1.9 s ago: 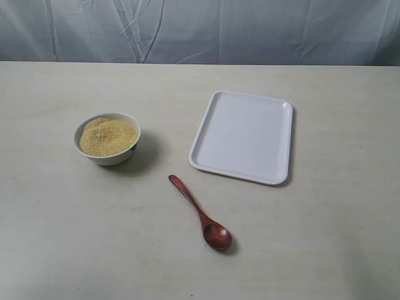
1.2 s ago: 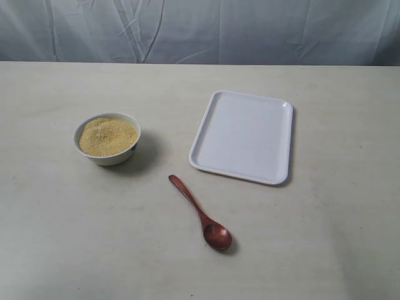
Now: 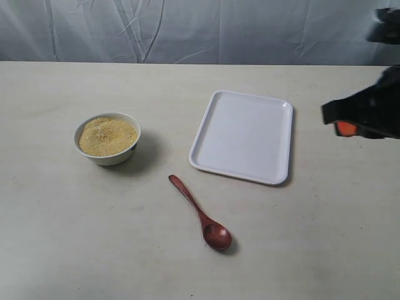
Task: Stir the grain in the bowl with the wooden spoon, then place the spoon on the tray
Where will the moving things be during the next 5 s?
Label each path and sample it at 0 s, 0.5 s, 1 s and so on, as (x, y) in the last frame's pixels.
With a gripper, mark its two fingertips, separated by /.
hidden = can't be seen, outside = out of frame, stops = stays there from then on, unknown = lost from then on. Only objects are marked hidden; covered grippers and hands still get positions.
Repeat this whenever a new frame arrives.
dark red wooden spoon: (203, 216) (203, 216) (203, 216) (203, 216) (167, 169) (130, 122) (109, 112) (105, 123) (109, 127) stops
robot's right gripper: (335, 123)/(335, 123) (208, 180)/(208, 180) (168, 194)/(183, 182) (176, 199)/(191, 187) (180, 194)/(186, 189) (130, 98)/(139, 97) (113, 82)/(120, 87) (116, 93)/(123, 97) (121, 104)/(127, 108) (118, 106)/(131, 113) (123, 110)/(138, 118)

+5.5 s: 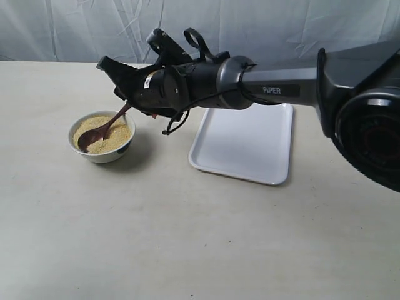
robot's right gripper: (118, 90)/(133, 99) (137, 78)/(149, 88) (144, 116)/(161, 127) (158, 67)/(184, 73) (95, 78)/(122, 74) (123, 96)/(145, 94) (147, 61)/(168, 68) (145, 84)/(161, 97) (136, 96)/(149, 109) (132, 93)/(144, 106) (127, 93)/(141, 106)

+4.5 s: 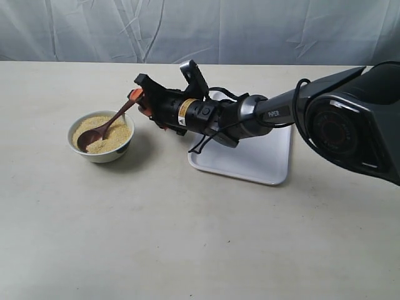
dark red wooden spoon: (107, 126) (106, 126) (106, 126) (114, 126) (113, 111) (104, 100) (104, 92) (99, 100) (96, 88) (102, 102) (96, 96)
robot's right gripper: (132, 93)/(144, 106) (127, 93)/(141, 106) (119, 95)/(132, 107) (128, 94)/(130, 97) (122, 72)/(125, 74) (101, 62)/(105, 63) (89, 51)/(93, 50) (86, 72)/(90, 70) (74, 50)/(79, 49) (90, 76)/(94, 75) (79, 68)/(83, 67)

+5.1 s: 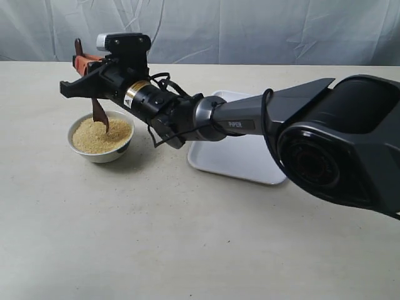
dark red wooden spoon: (94, 94) (106, 101) (97, 94) (99, 91) (148, 103) (197, 116) (237, 131) (241, 140) stops
robot's right gripper: (77, 58)/(82, 57) (90, 70)/(95, 69) (75, 74)/(80, 73) (67, 48)/(73, 47) (90, 29)/(96, 27) (190, 72)/(194, 73) (215, 109)/(219, 109) (209, 114)/(227, 115) (227, 96)/(242, 96) (257, 107)/(257, 107) (317, 139)/(318, 139)

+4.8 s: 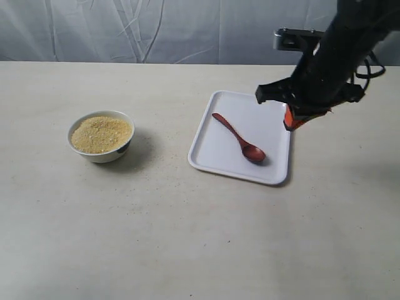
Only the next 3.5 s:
robot's right gripper: (286, 125)/(286, 125) (362, 143)/(363, 143) outside outside outside outside outside outside

